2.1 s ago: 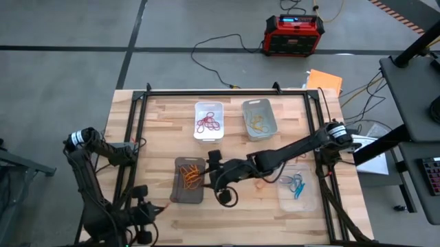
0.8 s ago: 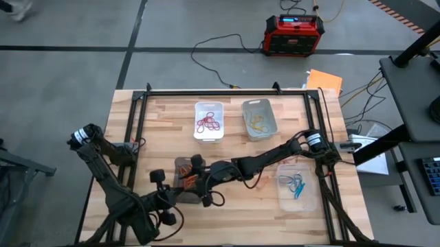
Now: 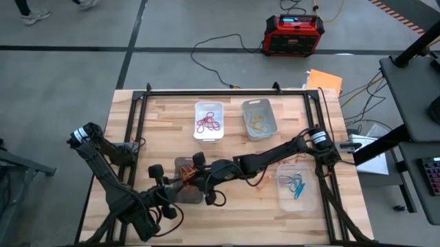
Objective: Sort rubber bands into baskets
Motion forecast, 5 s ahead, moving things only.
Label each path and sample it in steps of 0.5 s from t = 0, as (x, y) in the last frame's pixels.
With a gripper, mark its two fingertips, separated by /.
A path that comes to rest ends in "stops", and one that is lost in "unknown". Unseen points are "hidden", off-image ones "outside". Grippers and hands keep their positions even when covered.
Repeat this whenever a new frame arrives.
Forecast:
red rubber band: (186, 183) hidden hidden hidden (209, 123) stops
robot's left gripper: (183, 179)/(184, 183) (180, 159)/(183, 167) (182, 145)/(185, 151) (198, 154)/(198, 159) (185, 148)/(186, 153) (182, 140)/(183, 145) (182, 144)/(182, 149) (180, 152)/(179, 157) (181, 153)/(181, 158) (184, 155)/(183, 160) (185, 155)/(185, 160)
robot's right gripper: (184, 182)/(184, 182) (197, 138)/(197, 138) (206, 111)/(206, 111) (207, 111)/(208, 108) (219, 120)/(221, 115) (250, 157)/(251, 152) (258, 173)/(258, 168) (262, 176)/(262, 171) (264, 177)/(263, 173) (259, 177)/(258, 173) (263, 179)/(262, 175)

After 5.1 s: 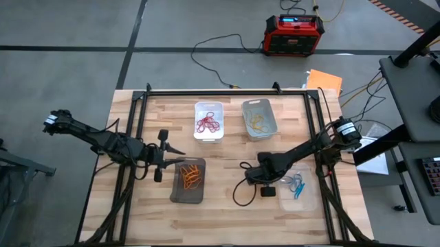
orange rubber band: hidden hidden hidden (208, 154) (205, 154) (204, 157) (203, 156) (198, 156) (189, 170) (191, 179) (191, 182)
robot's left gripper: (185, 155)/(185, 160) (186, 150)/(185, 157) (192, 151)/(192, 161) (201, 155)/(201, 166) (207, 157)/(207, 168) (208, 162)/(208, 163) (206, 163)/(206, 163) (200, 159)/(200, 159) (186, 176)/(186, 176) (186, 185)/(186, 185) (185, 183)/(184, 186)
robot's right gripper: (262, 179)/(262, 176) (250, 172)/(250, 172) (224, 152)/(224, 152) (209, 148)/(209, 148) (206, 147)/(206, 147) (206, 147)/(206, 147) (204, 151)/(205, 146) (205, 153)/(207, 144) (209, 153)/(211, 143) (221, 154)/(223, 145) (225, 154)/(228, 145)

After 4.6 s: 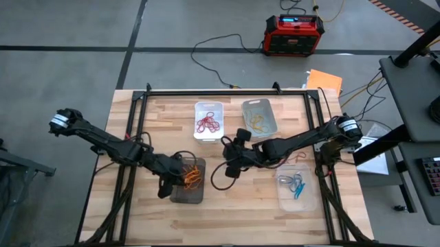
orange rubber band: (191, 180) (192, 183) (196, 188) stops
red rubber band: (278, 161) (278, 161) (278, 161) (278, 161) (278, 161) (278, 161) (278, 161) (277, 161) (277, 161) hidden (238, 162)
robot's left gripper: (186, 185)/(186, 185) (185, 182)/(184, 187) (183, 180)/(181, 188) (183, 173)/(182, 182) (185, 160)/(184, 170) (185, 158)/(184, 167) stops
robot's right gripper: (224, 154)/(226, 145) (225, 154)/(228, 145) (230, 155)/(233, 146) (254, 161)/(259, 154) (267, 161)/(272, 155) (263, 159)/(267, 154) (269, 165)/(272, 161) (269, 164)/(271, 162) (265, 164)/(265, 164) (251, 164)/(251, 164) (239, 163)/(239, 163)

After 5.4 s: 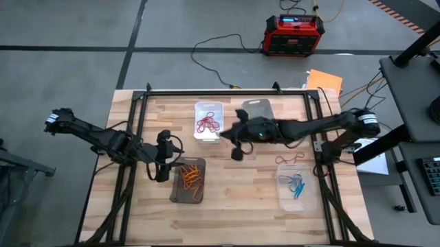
red rubber band: (218, 135) hidden hidden hidden (214, 126) stops
red rubber band: (290, 158) (290, 158) (290, 158) (290, 158) (290, 158) (290, 158) (290, 158) (290, 158) (290, 158) (290, 158) (281, 157)
robot's left gripper: (184, 153)/(184, 163) (181, 151)/(181, 160) (179, 148)/(180, 158) (179, 144)/(181, 153) stops
robot's right gripper: (220, 135)/(220, 135) (205, 112)/(205, 112) (210, 110)/(211, 110) (207, 117)/(209, 111) (224, 138)/(225, 132) (262, 152)/(266, 147) (277, 159)/(282, 154) (277, 159)/(281, 155) (278, 160)/(281, 157) (277, 158)/(278, 158) (263, 156)/(263, 156)

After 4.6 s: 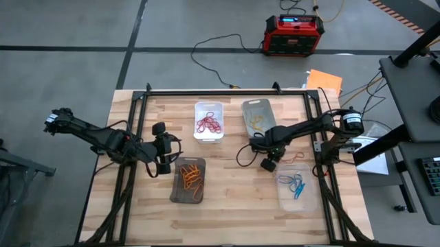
red rubber band: (290, 158) (278, 157) (250, 154) (229, 150) (216, 140) (204, 128) stops
robot's left gripper: (181, 141)/(183, 151) (181, 141)/(183, 151) (182, 141)/(183, 151) (183, 141)/(184, 151) (185, 141)/(186, 151) (187, 143)/(188, 153) (187, 143)/(189, 153) (187, 143)/(189, 153) (190, 140)/(192, 150) (184, 138)/(184, 149) (161, 133)/(161, 144)
robot's right gripper: (276, 158)/(276, 158) (261, 156)/(261, 156) (249, 150)/(249, 150) (227, 145)/(227, 145) (207, 122)/(207, 122) (208, 116)/(208, 116) (209, 120)/(212, 115) (212, 136)/(214, 129) (220, 157)/(220, 149) (237, 148)/(236, 140) (255, 147)/(254, 138)

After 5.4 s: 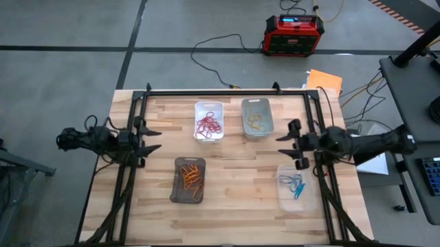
robot's left gripper: (162, 135)/(161, 145) (172, 143)/(172, 152) (173, 143)/(173, 153) stops
robot's right gripper: (277, 149)/(275, 140) (289, 150)/(287, 141) (284, 153)/(283, 144) (281, 156)/(279, 147) stops

